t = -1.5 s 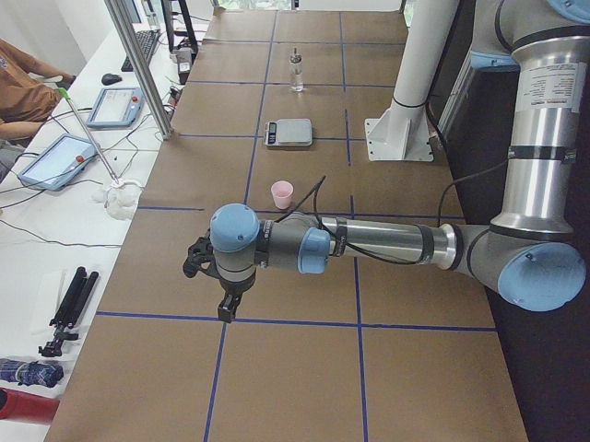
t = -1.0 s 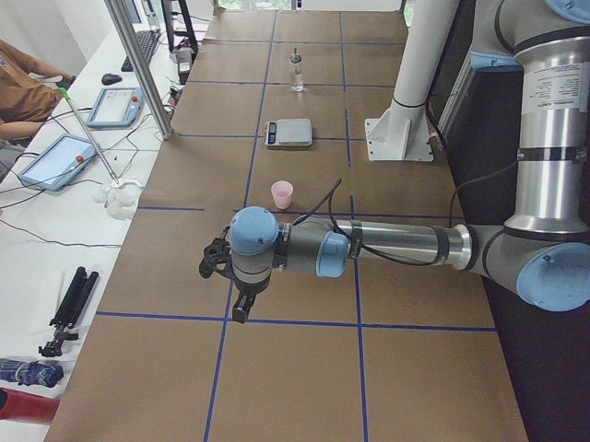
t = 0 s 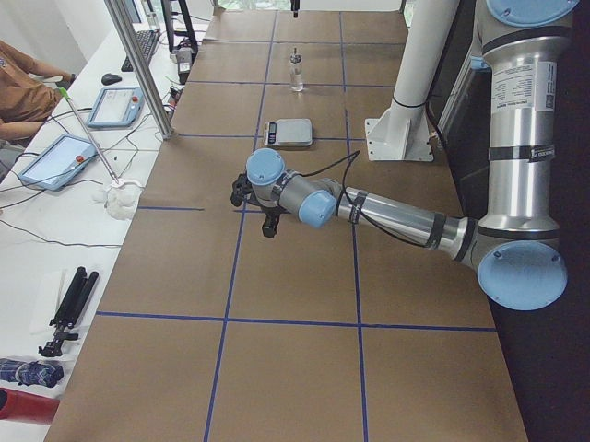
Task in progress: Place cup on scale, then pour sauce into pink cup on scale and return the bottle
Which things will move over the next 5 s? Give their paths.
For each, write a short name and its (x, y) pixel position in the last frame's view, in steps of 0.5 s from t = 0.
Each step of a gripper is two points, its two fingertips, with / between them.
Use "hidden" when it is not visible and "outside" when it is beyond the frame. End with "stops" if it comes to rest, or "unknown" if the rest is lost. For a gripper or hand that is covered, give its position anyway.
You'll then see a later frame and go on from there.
pink cup: hidden hidden (282, 194) (283, 191) (283, 189) (284, 186) (285, 162) (285, 138) (286, 119) stops
robot's left gripper: (274, 233)/(282, 206) (276, 225)/(283, 201) (276, 205)/(281, 183) (277, 203)/(282, 184) (282, 207)/(286, 193) (284, 194)/(284, 193) (281, 148)/(281, 147) (287, 126)/(287, 125) (291, 124)/(291, 124) stops

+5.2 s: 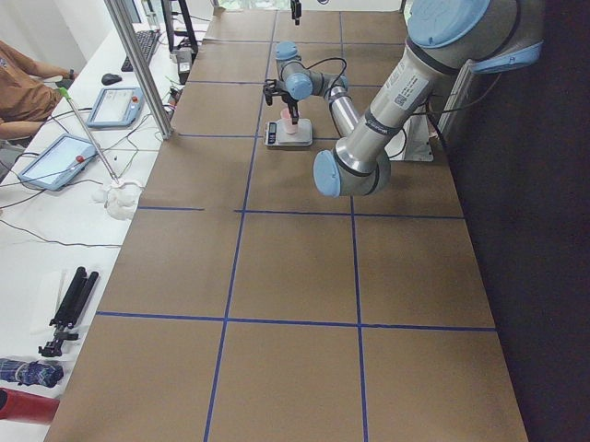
robot's left gripper: (296, 124)/(295, 121) (303, 113)/(301, 104) (302, 111)/(301, 102) (295, 115)/(294, 106) (276, 131)/(277, 122) (260, 169)/(263, 160) (249, 189)/(255, 179) stops
robot's right gripper: (299, 26)/(295, 21) (302, 32)/(298, 28) (308, 56)/(304, 52) (317, 75)/(314, 70) (322, 81)/(320, 74) (319, 80)/(318, 72) (316, 77)/(314, 67) (313, 80)/(312, 71) (311, 81)/(311, 72) (307, 79)/(308, 70) (304, 80)/(304, 71)

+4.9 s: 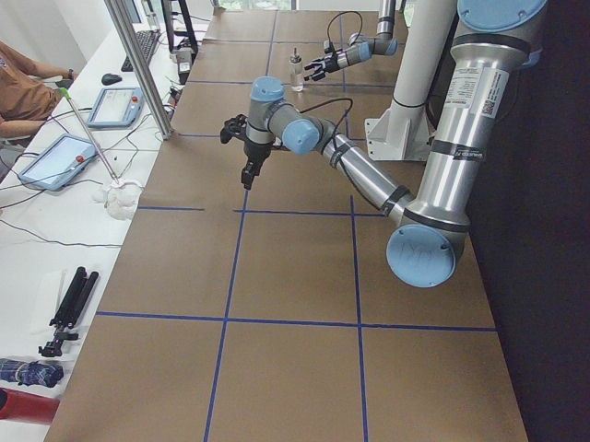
robot's right gripper: (305, 79)/(305, 70) (302, 83)/(303, 73) (301, 83)/(302, 72) (299, 82)/(300, 72) (296, 83)/(297, 73) (294, 83)/(295, 73) (292, 83)/(293, 75) (289, 80)/(290, 72) (287, 79)/(287, 70) (286, 83)/(285, 73) (285, 91)/(284, 79)

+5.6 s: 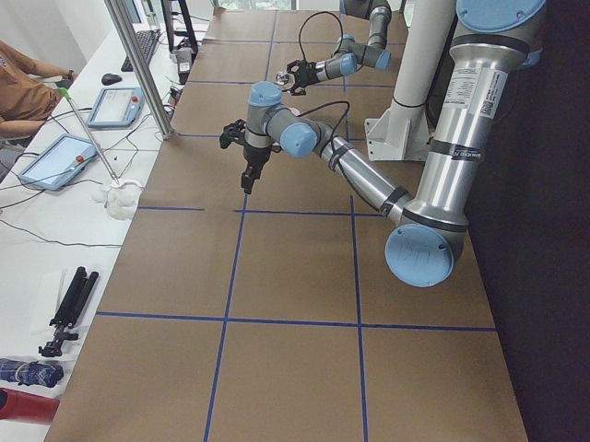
robot's right gripper: (283, 91)/(281, 77) (282, 88)/(279, 74) (280, 90)/(277, 76) (278, 87)/(275, 74) (277, 82)/(275, 71) (277, 81)/(275, 70) (278, 80)/(276, 70) stops

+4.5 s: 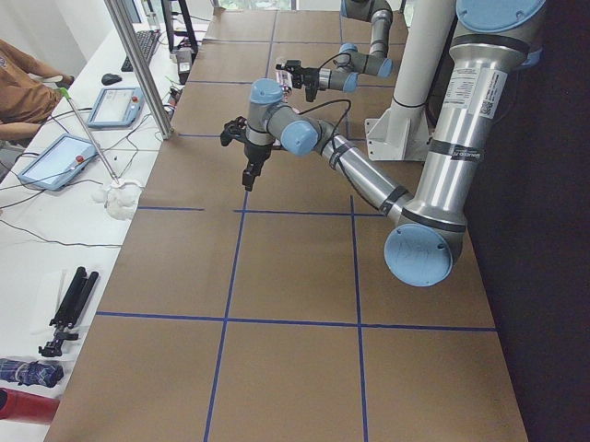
clear glass sauce bottle: (284, 78) (286, 79) (288, 79) (289, 79) (292, 75) (295, 71) (297, 67) (297, 68) stops
robot's right gripper: (278, 78)/(276, 68) (279, 76)/(277, 66) (280, 77)/(278, 65) (283, 82)/(281, 68) (286, 89)/(286, 75) (291, 89)/(290, 80) (292, 78)/(292, 72) stops

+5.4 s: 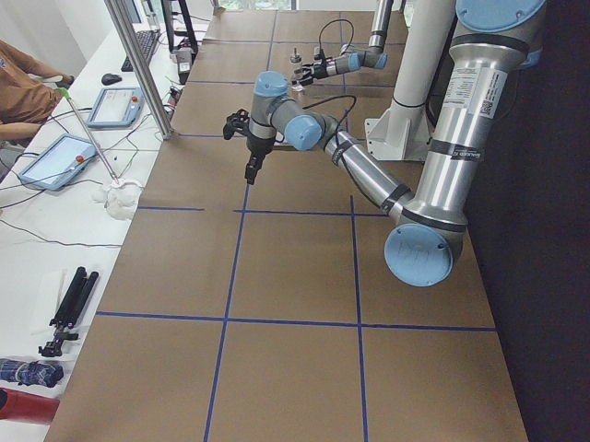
robot's left gripper: (250, 184)/(258, 169) (252, 183)/(259, 169) (253, 183)/(260, 168) (253, 182)/(260, 168) (253, 182)/(260, 168) (253, 183)/(261, 169) (253, 185)/(261, 170) (251, 197)/(260, 183) (230, 234)/(242, 218) (218, 279)/(233, 251) (229, 292)/(243, 262)
robot's right gripper: (293, 83)/(294, 73) (294, 83)/(295, 73) (300, 86)/(301, 76) (309, 86)/(309, 76) (315, 73)/(313, 65) (313, 66)/(311, 58) (297, 60)/(295, 51) (275, 43)/(273, 34) (281, 21)/(278, 15) (290, 19)/(286, 14) (289, 10)/(285, 5)

